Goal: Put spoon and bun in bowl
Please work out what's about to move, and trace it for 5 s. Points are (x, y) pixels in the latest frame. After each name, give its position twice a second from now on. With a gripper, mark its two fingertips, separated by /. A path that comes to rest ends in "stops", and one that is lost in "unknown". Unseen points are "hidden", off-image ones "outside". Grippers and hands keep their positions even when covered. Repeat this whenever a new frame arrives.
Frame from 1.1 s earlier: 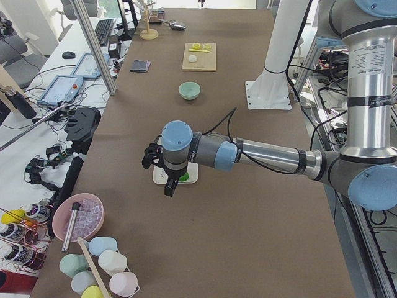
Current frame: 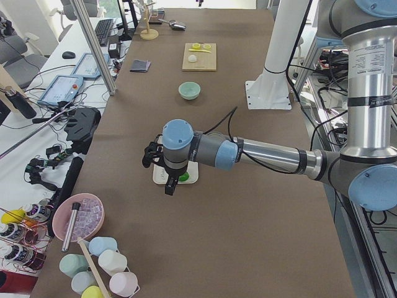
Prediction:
white spoon: hidden hidden hidden hidden hidden (178, 150) (178, 150) (178, 145) (178, 134) (181, 117) (187, 92)
left gripper: (169, 195)/(171, 191) (169, 190)/(170, 186) (169, 185)/(170, 182) (169, 181)/(170, 177) (169, 170)/(170, 167) (170, 159)/(170, 156) (168, 155)/(169, 152) (168, 149)/(169, 146) (170, 136)/(171, 133) (175, 119)/(175, 116) (182, 93)/(182, 91)
right gripper: (200, 7)/(200, 5) (198, 10)/(198, 8) (197, 12)/(197, 11) (195, 15)/(195, 13) (194, 27)/(194, 25) (192, 41)/(192, 39) (192, 48)/(192, 46) (191, 50)/(191, 48) (191, 51)/(191, 49) (190, 53)/(190, 51) (191, 58)/(191, 55)

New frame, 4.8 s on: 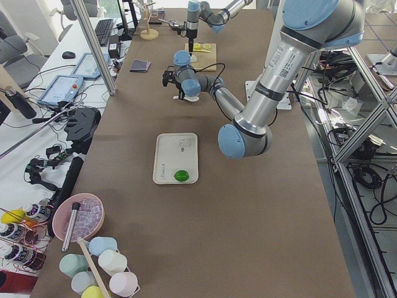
white spoon: (187, 98) (186, 90) stops
white bun: (192, 58) (192, 58) hidden hidden hidden (191, 91) stops
left gripper: (181, 99)/(182, 97) (181, 90)/(181, 88) (178, 90)/(179, 87) (175, 90)/(177, 87) (169, 100)/(171, 96) (160, 116)/(163, 113) (152, 127)/(156, 124) (149, 146)/(152, 143) (149, 175)/(152, 170) (166, 184)/(170, 180) (176, 191)/(179, 187)
right gripper: (190, 56)/(190, 54) (191, 59)/(191, 56) (189, 59)/(189, 57) (188, 59)/(188, 57) (189, 66)/(189, 64) (191, 78)/(192, 75) (191, 74)/(191, 71) (188, 51)/(189, 49) (186, 22)/(187, 20) (188, 15)/(188, 13) (190, 11)/(190, 9)

